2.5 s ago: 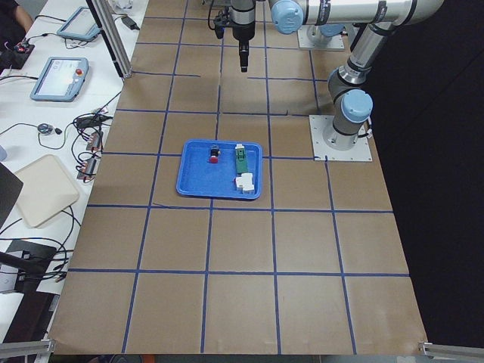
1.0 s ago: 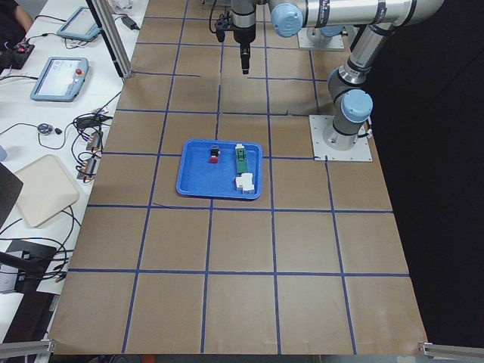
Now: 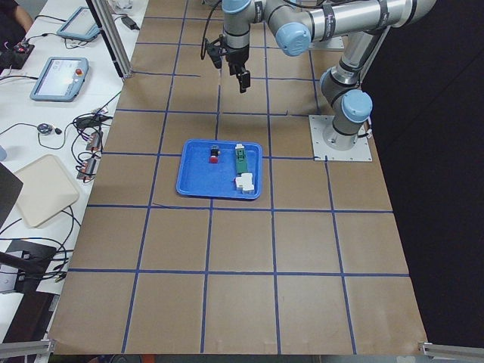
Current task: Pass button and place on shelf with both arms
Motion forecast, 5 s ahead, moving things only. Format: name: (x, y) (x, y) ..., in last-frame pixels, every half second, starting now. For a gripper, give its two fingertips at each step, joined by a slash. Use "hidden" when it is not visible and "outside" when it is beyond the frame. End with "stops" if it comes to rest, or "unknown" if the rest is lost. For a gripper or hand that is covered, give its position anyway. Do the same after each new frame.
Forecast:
robot's left gripper: (243, 93)/(233, 77) (243, 127)/(224, 115) (237, 145)/(214, 138) (225, 152)/(203, 149) (224, 157)/(202, 155) (225, 159)/(204, 159) (225, 161)/(205, 161) (227, 161)/(207, 161) (227, 161)/(207, 161) (225, 160)/(207, 160) (222, 159)/(209, 159)

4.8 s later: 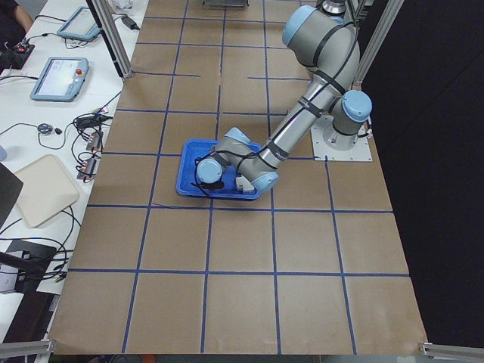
robot's left gripper: (223, 159)/(208, 159) (221, 159)/(212, 159) (219, 149)/(210, 148) (214, 110)/(205, 109) (221, 64)/(213, 63) (231, 39)/(222, 39) (236, 31)/(228, 31) (239, 25)/(231, 24) (243, 21)/(235, 21) stops
robot's right gripper: outside outside outside outside outside outside outside (254, 0)/(235, 0) (251, 6)/(232, 5) (253, 11)/(235, 11) (253, 14)/(235, 13)

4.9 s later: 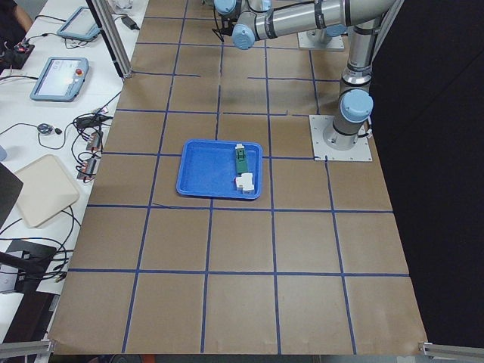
robot's left gripper: (243, 21)/(235, 20) (243, 21)/(235, 20) (243, 20)/(235, 19) (243, 19)/(235, 19) (243, 18)/(234, 18) (245, 16)/(227, 15) (229, 35)/(211, 32) (221, 75)/(203, 66) (226, 84)/(214, 72) (228, 80)/(221, 67) (234, 80)/(230, 66)
robot's right gripper: (253, 13)/(235, 13) (251, 15)/(233, 14) (251, 15)/(233, 14) (246, 16)/(237, 16) (245, 16)/(237, 15) (245, 16)/(237, 15) (240, 5)/(232, 4) outside outside outside outside

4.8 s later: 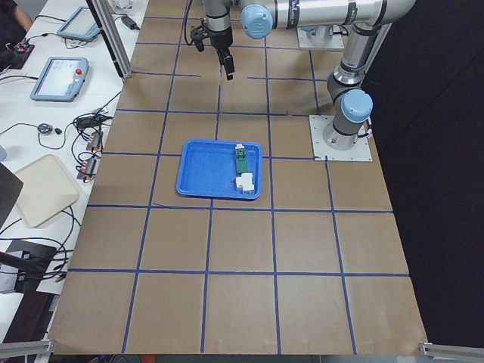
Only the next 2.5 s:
robot's left gripper: (231, 80)/(225, 67) (236, 78)/(236, 63) (239, 73)/(239, 57) (243, 74)/(242, 58) stops

